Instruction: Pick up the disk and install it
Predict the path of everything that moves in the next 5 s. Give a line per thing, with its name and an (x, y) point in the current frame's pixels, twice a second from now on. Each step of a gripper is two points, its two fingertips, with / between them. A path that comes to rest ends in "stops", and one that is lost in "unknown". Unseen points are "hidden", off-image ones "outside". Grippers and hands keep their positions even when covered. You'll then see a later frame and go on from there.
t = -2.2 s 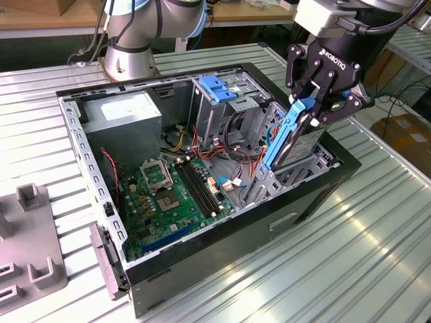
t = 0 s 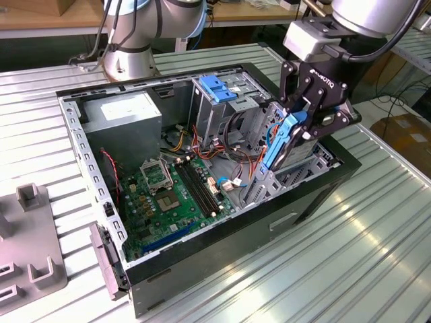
hard disk in blue caddy: (290, 144) (289, 145) (289, 147) (288, 148) (288, 148) (288, 148) (282, 164) (278, 173) stops
gripper: (287, 129)/(297, 140) (286, 131)/(296, 143) (284, 133)/(295, 145) (284, 135)/(294, 146) (283, 135)/(294, 147) (283, 135)/(294, 147) (282, 133)/(295, 148) (284, 135)/(294, 147) (289, 139)/(292, 142) (295, 140)/(295, 140) (295, 140)/(295, 140)

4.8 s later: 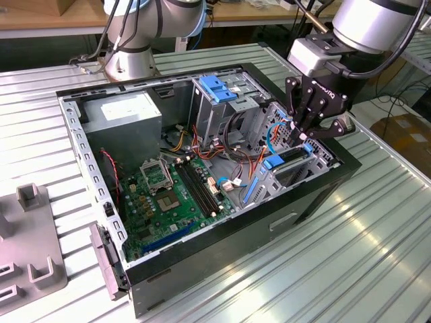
gripper: (295, 140)/(295, 140) (295, 140)/(295, 140) (295, 140)/(295, 140) (299, 139)/(299, 139) (307, 135)/(307, 135) (309, 133)/(309, 133) (312, 128)/(313, 128) (313, 128)/(313, 128) (314, 127)/(314, 127) (316, 124)/(316, 124) (317, 123)/(317, 123)

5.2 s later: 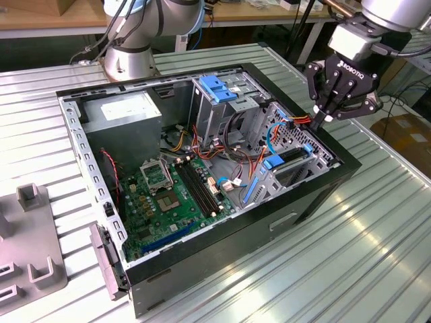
gripper: (317, 123)/(317, 123) (317, 123)/(319, 124) (318, 121)/(322, 124) (319, 121)/(323, 124) (320, 121)/(324, 123) (321, 121)/(325, 123) (321, 121)/(325, 123) (322, 121)/(326, 123) (323, 121)/(327, 123) (324, 121)/(328, 123) (321, 120)/(332, 123)

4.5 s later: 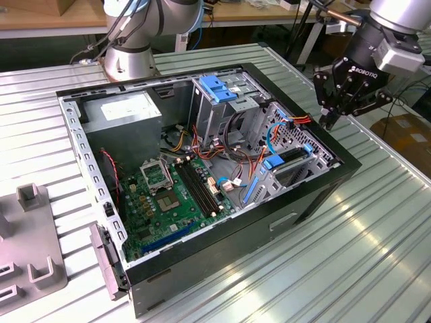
gripper: (324, 121)/(328, 123) (321, 120)/(332, 123) (317, 117)/(328, 119) (312, 113)/(323, 115) (307, 109)/(318, 111) (301, 104)/(312, 106) (296, 99)/(307, 102) (291, 96)/(302, 98) (288, 93)/(299, 95) (289, 94)/(300, 96) (294, 97)/(304, 99)

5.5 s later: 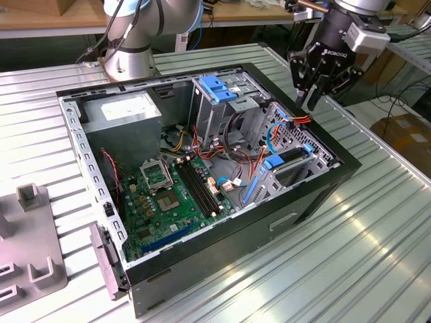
gripper: (299, 103)/(310, 104) (301, 104)/(312, 106) (301, 104)/(312, 106) (301, 104)/(312, 106) (302, 105)/(312, 107) (303, 106)/(313, 107) (305, 107)/(315, 108) (305, 109)/(316, 109) (306, 110)/(316, 110) (305, 113)/(315, 113) (309, 114)/(317, 114)

